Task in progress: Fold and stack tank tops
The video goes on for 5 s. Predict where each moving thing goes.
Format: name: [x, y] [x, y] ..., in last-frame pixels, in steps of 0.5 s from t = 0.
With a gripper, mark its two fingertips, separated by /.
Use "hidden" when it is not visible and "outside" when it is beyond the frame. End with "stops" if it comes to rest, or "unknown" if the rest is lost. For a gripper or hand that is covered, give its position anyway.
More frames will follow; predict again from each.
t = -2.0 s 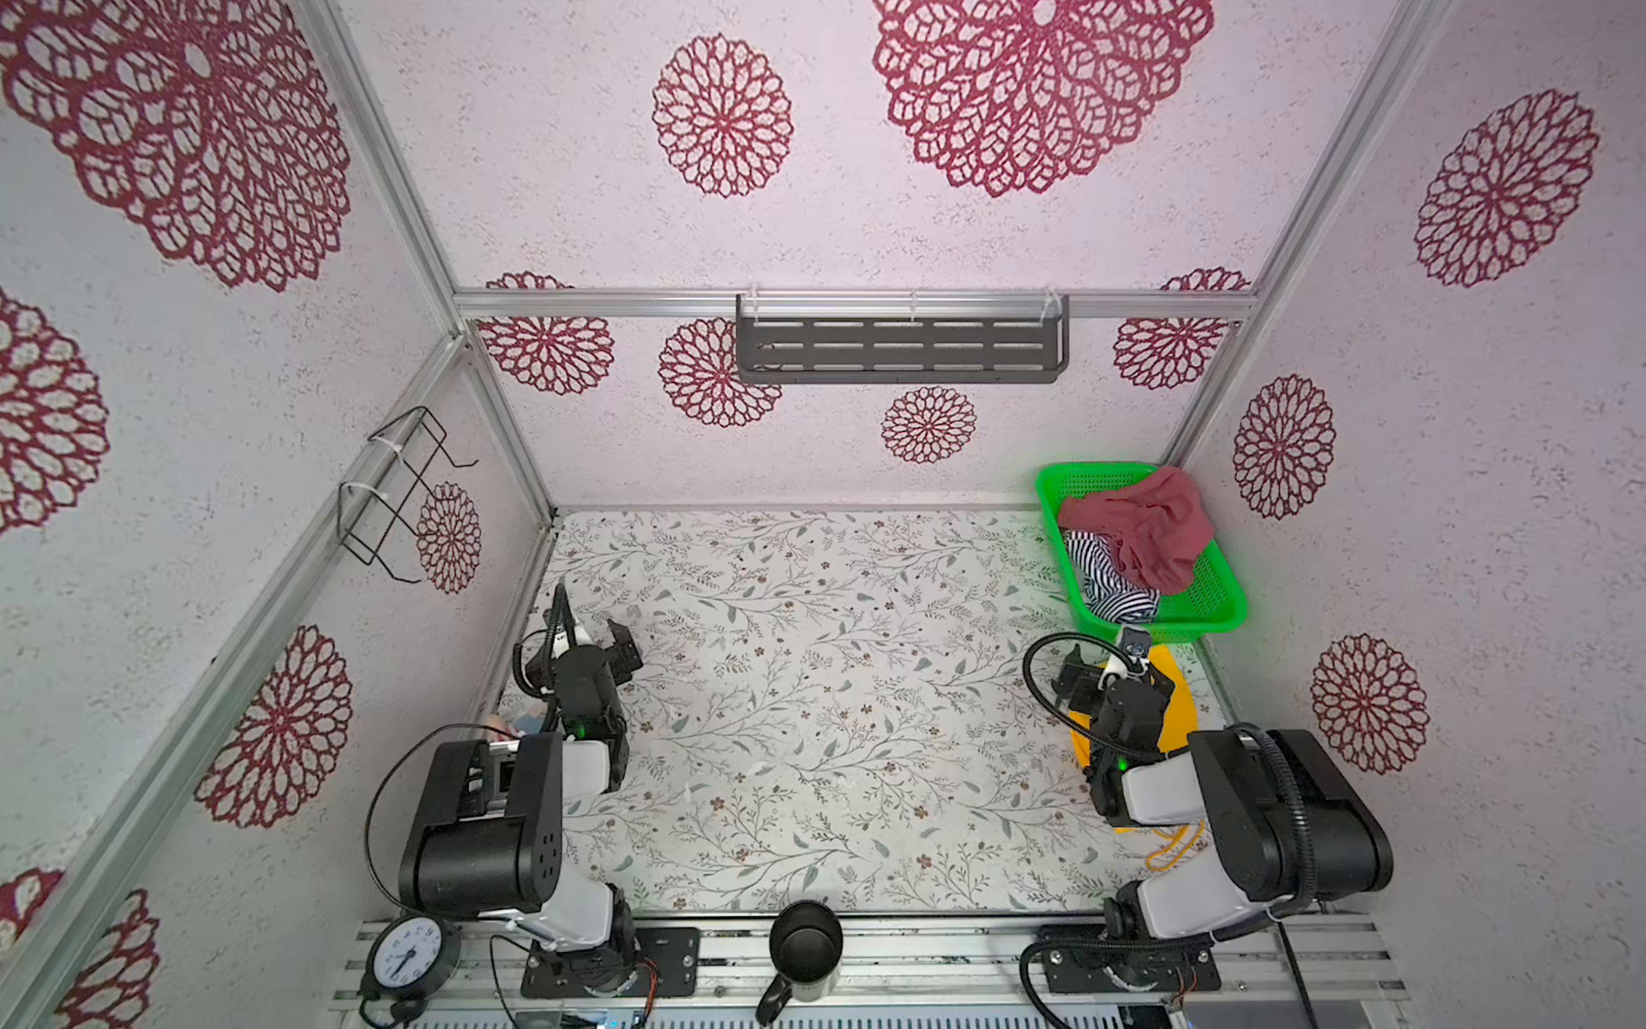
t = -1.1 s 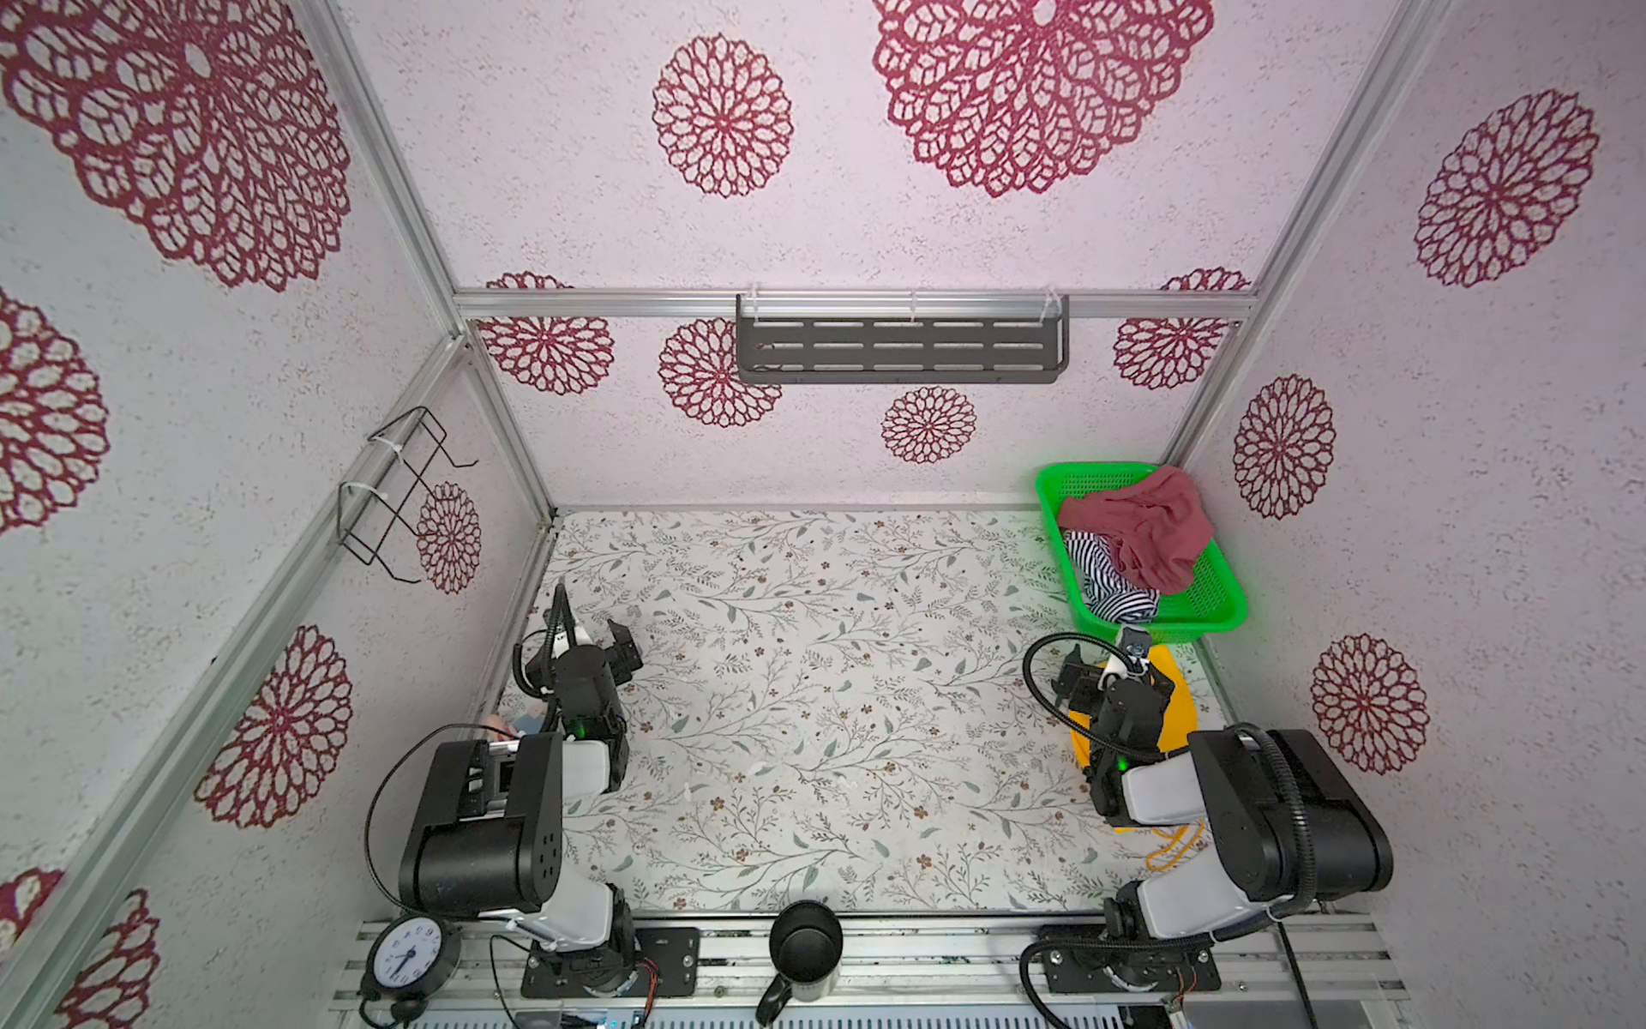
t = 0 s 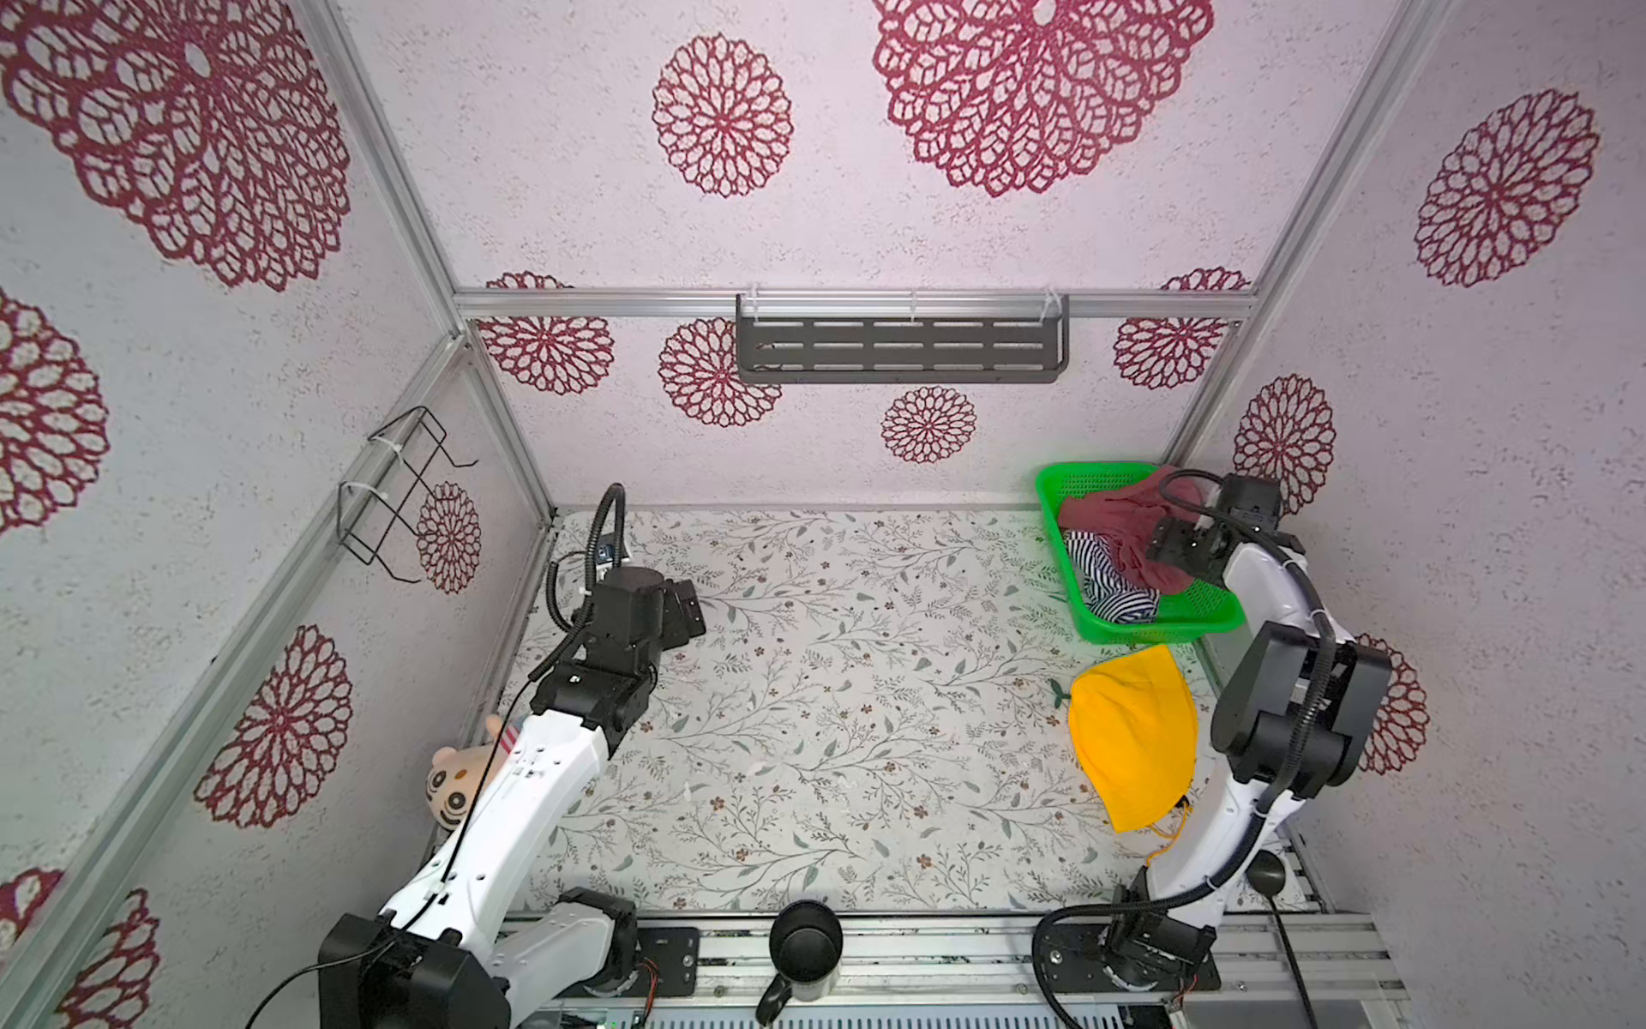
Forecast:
navy and white striped tank top: [1111, 576] [1111, 576] [1118, 562] [1077, 537] [928, 558] [873, 633] [851, 664] stops
robot's left gripper: [611, 609]/[681, 589] [618, 629]/[685, 605] [616, 627]/[682, 600] [632, 623]/[690, 596] [632, 623]/[687, 596] [671, 670]/[720, 647] [709, 697]/[732, 683] [792, 726]/[810, 716] [825, 738]/[846, 728] [808, 729]/[809, 729] [783, 744]/[807, 733]
robot's right gripper: [1150, 541]/[1206, 562] [1106, 579]/[1134, 586] [1150, 536]/[1151, 536] [1101, 427]/[1103, 427] [933, 436]/[934, 436] [961, 576]/[999, 579] [871, 722]/[895, 713] [952, 657]/[973, 655] [969, 654]/[1001, 653] [960, 651]/[991, 649] [905, 641]/[938, 622]

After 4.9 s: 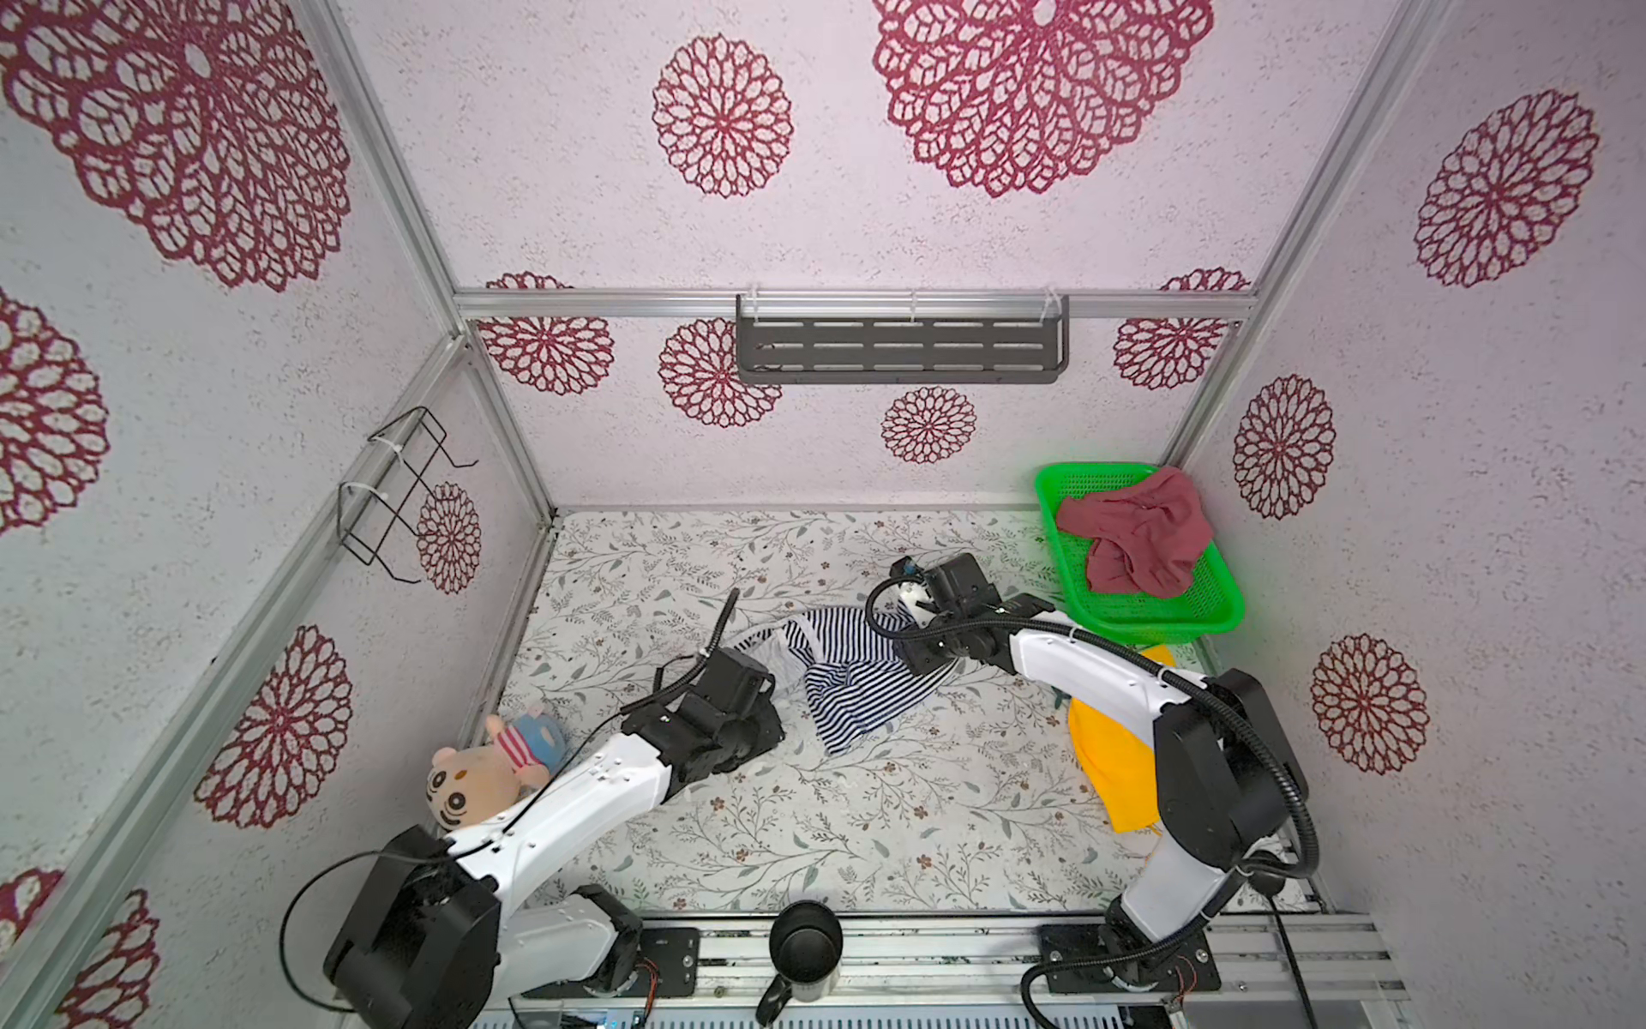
navy and white striped tank top: [851, 664] [851, 664] [851, 664] [848, 675] [846, 682] [855, 672] [862, 664] [842, 655] [819, 648] stops
robot's left gripper: [768, 733]/[778, 727] [821, 739]/[845, 730] [831, 745]/[832, 744] [803, 748]/[804, 747] [788, 751]/[789, 751] [731, 724]/[732, 724] [735, 715]/[736, 714] [727, 690]/[728, 689] [692, 610]/[692, 610] stops
robot's right gripper: [897, 649]/[929, 630] [954, 647]/[991, 636] [977, 632]/[1017, 625] [888, 638]/[917, 617] [898, 660]/[899, 660] [962, 542]/[966, 543] [961, 630]/[997, 637] [921, 658]/[930, 658] [906, 568]/[931, 573] [901, 688]/[917, 687] [871, 693]/[901, 683]

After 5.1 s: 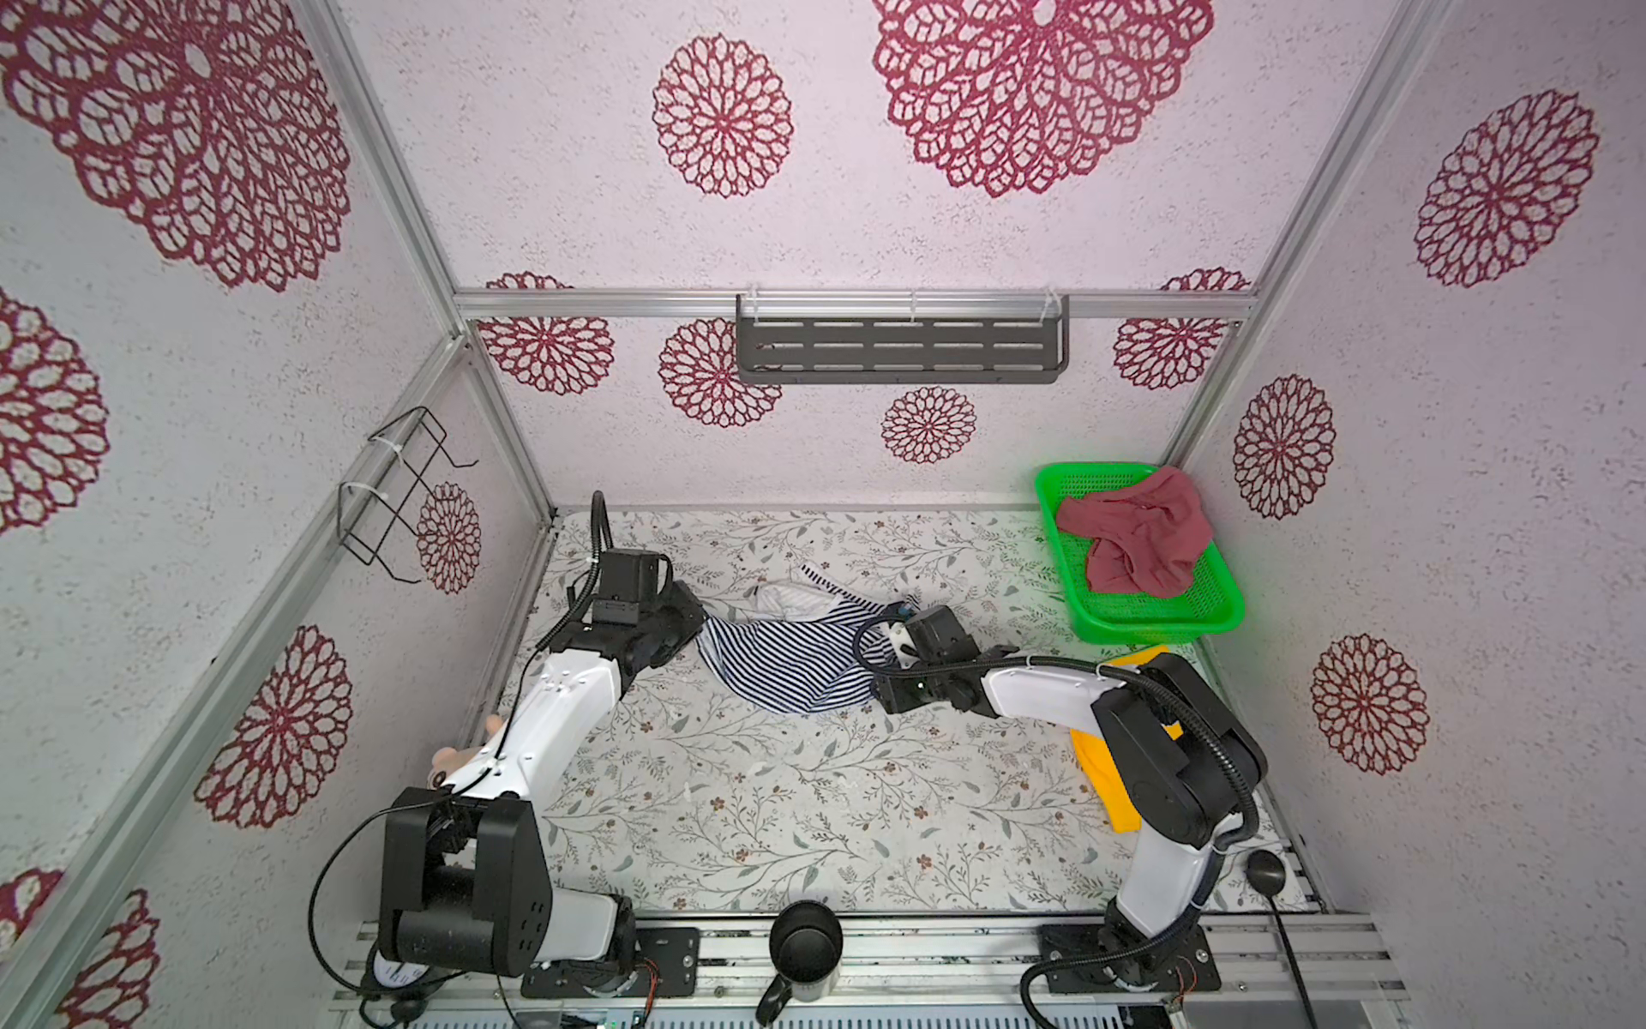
navy and white striped tank top: [813, 648] [813, 648] [787, 599] [764, 522] [796, 544] [823, 511] [837, 488] [850, 658] [864, 723] stops
robot's left gripper: [699, 614]/[699, 614] [698, 614]/[699, 613] [667, 509]/[667, 508] [600, 372]/[601, 372] [618, 391]/[618, 390] [636, 352]/[637, 352] [669, 474]/[670, 474] [725, 730]/[725, 730] [686, 722]/[728, 706] [768, 563]/[797, 555] [784, 564]/[812, 557]
robot's right gripper: [872, 689]/[900, 680] [886, 689]/[887, 688] [902, 577]/[903, 577] [974, 438]/[975, 438] [1000, 421]/[1001, 420] [985, 387]/[986, 387] [1023, 444]/[1024, 444] [1002, 708]/[1003, 708] [1015, 704]/[1046, 704] [980, 694]/[1007, 697] [978, 743]/[1004, 749]

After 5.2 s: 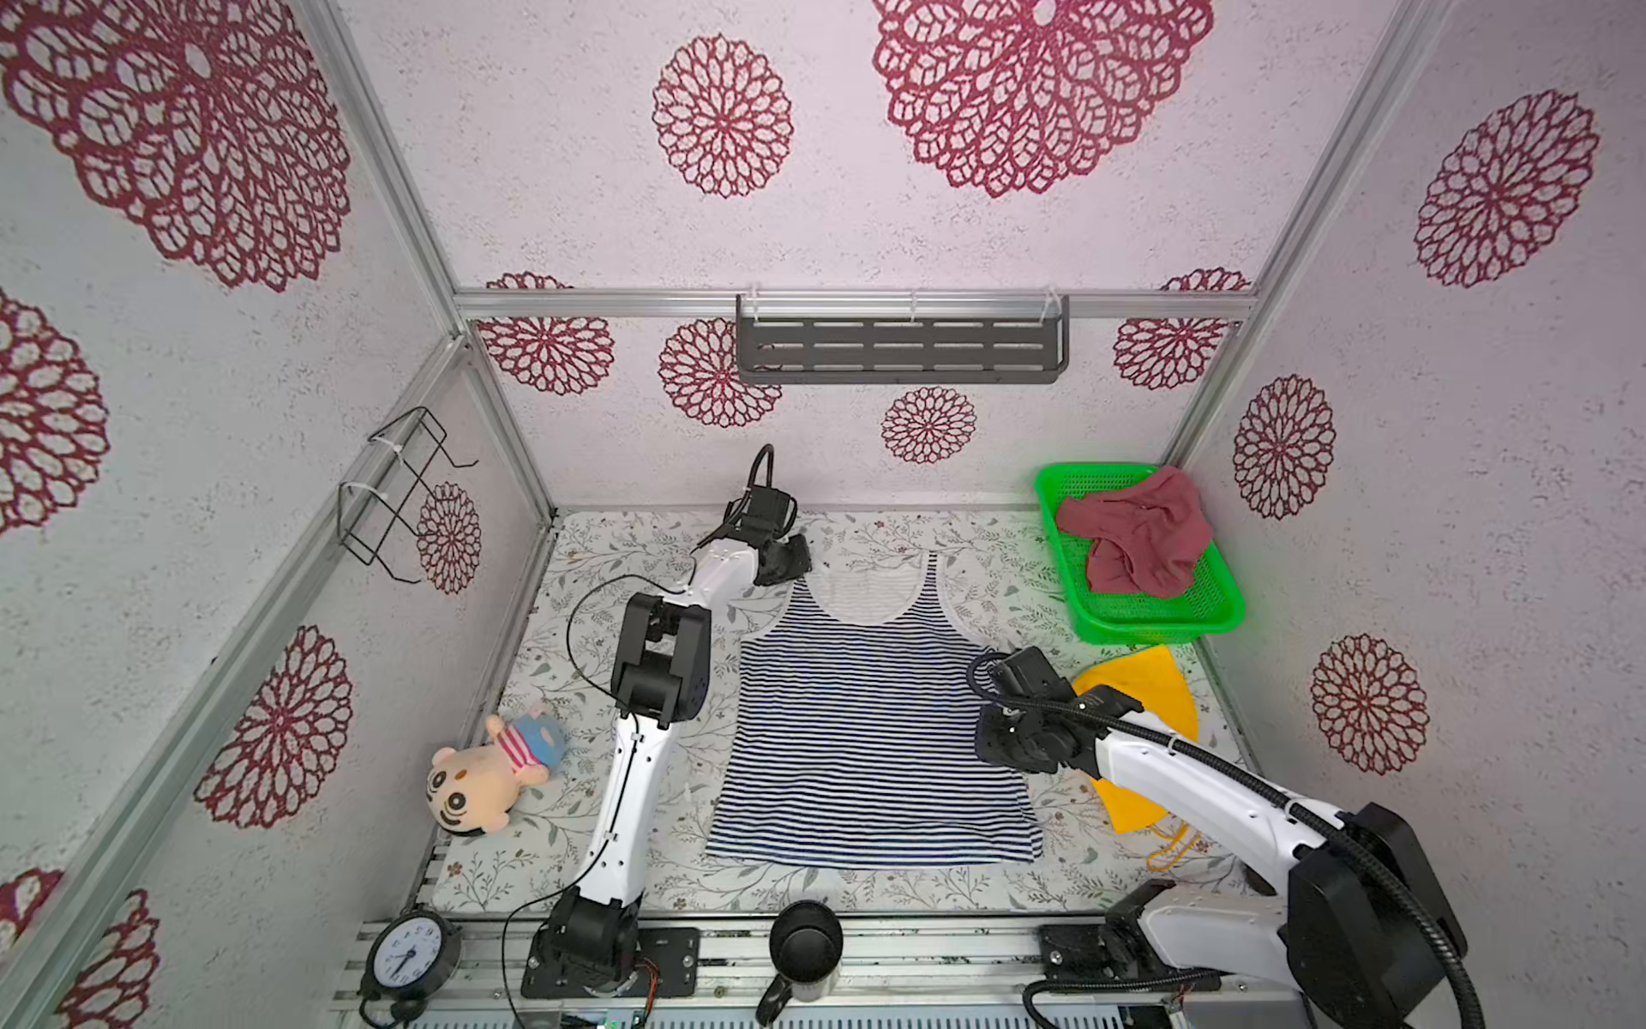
navy and white striped tank top: [864, 723] [859, 711] [856, 692] [856, 688] [852, 669] [847, 654] stops
robot's left gripper: [798, 566]/[803, 565] [766, 559]/[767, 559] [711, 586]/[711, 585] [697, 597]/[698, 597] [664, 624]/[665, 624] [659, 681]/[659, 680] [653, 699]/[654, 698] [651, 702]/[655, 697] [627, 723]/[667, 689] [705, 802]/[733, 774] [722, 771]/[745, 747]
robot's right gripper: [976, 743]/[998, 749] [973, 720]/[977, 721] [958, 613]/[964, 614] [956, 719]/[963, 718] [967, 676]/[968, 676] [958, 586]/[960, 586] [967, 609]/[982, 607] [964, 769]/[990, 769] [963, 787]/[997, 792] stops

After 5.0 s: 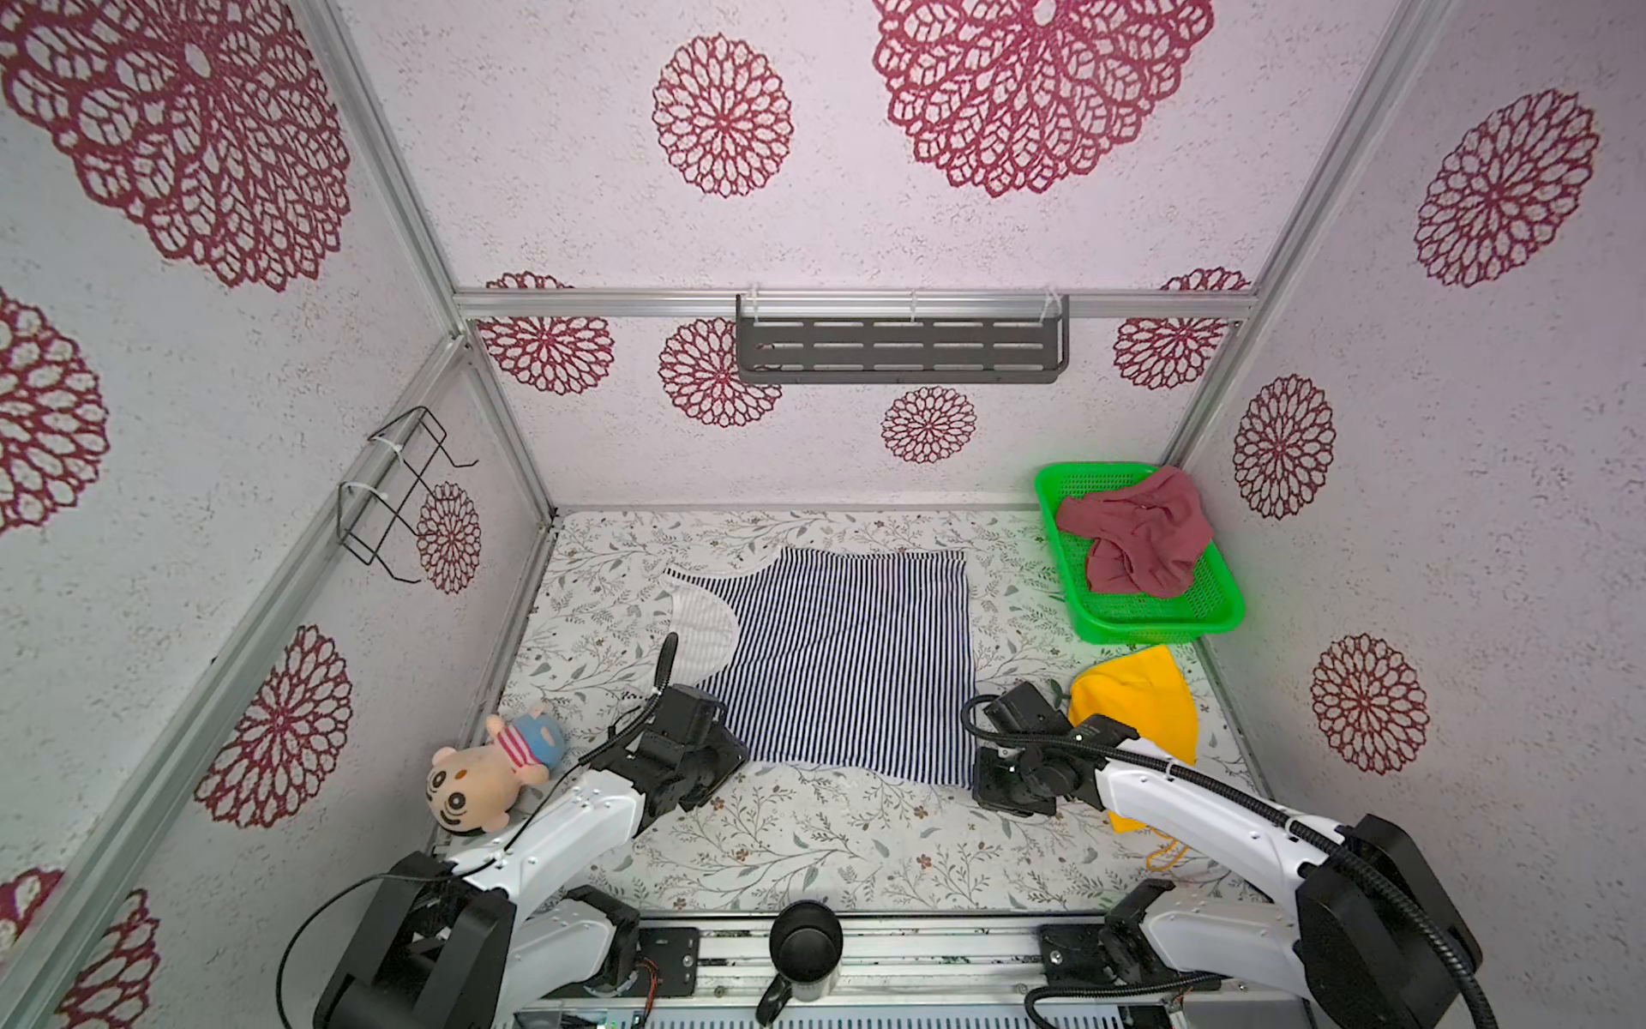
robot's left gripper: [722, 772]/[745, 748] [729, 757]/[747, 738] [733, 759]/[744, 748] [737, 757]/[738, 756] [737, 766]/[738, 765] [736, 726]/[737, 725] [737, 678]/[738, 677] [744, 652]/[745, 651] [737, 647]/[753, 640] [726, 626]/[752, 615] [751, 677]/[775, 666]
robot's right gripper: [974, 795]/[987, 798] [961, 781]/[977, 785] [962, 785]/[979, 790] [968, 788]/[969, 788] [980, 791]/[981, 792] [973, 747]/[974, 747] [972, 703]/[973, 703] [967, 681]/[968, 681] [962, 657]/[985, 656] [964, 655]/[981, 654] [925, 691]/[932, 690]

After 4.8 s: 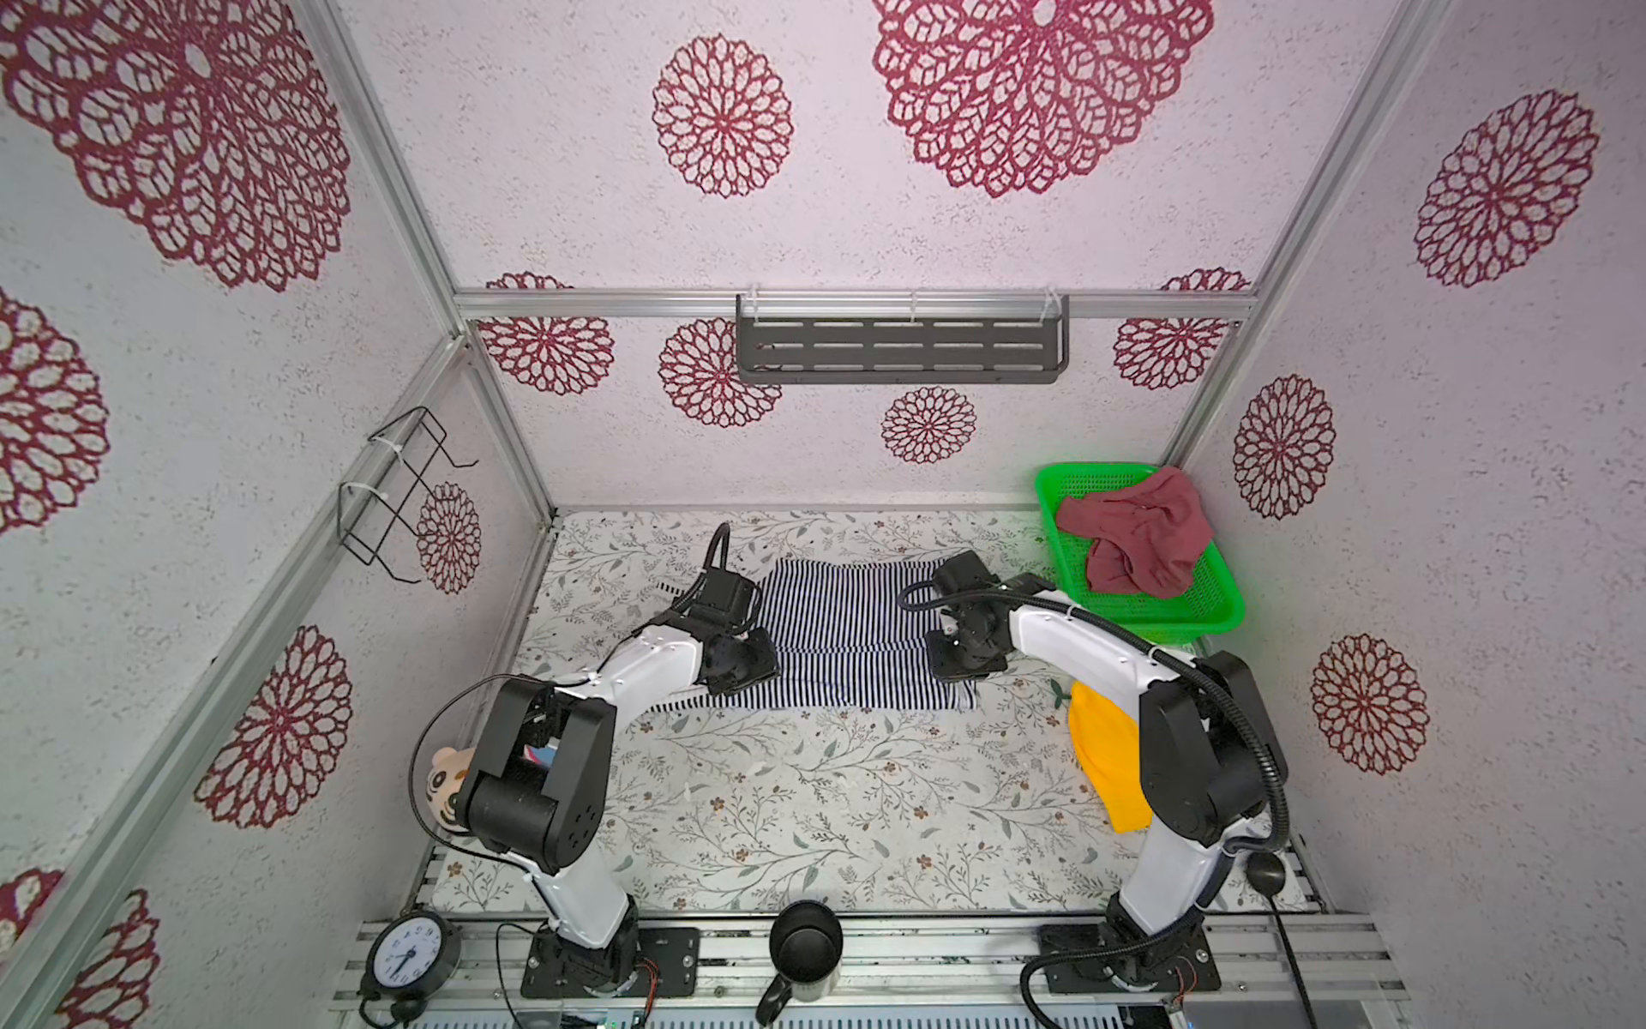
robot's right gripper: [939, 673]/[950, 672] [947, 712]/[952, 711] [1003, 709]/[1009, 709] [947, 702]/[962, 700] [951, 704]/[964, 703] [972, 710]/[973, 710] [980, 704]/[981, 704] [998, 692]/[1009, 688] [941, 680]/[951, 679] [983, 711]/[994, 711] [957, 663]/[973, 665]

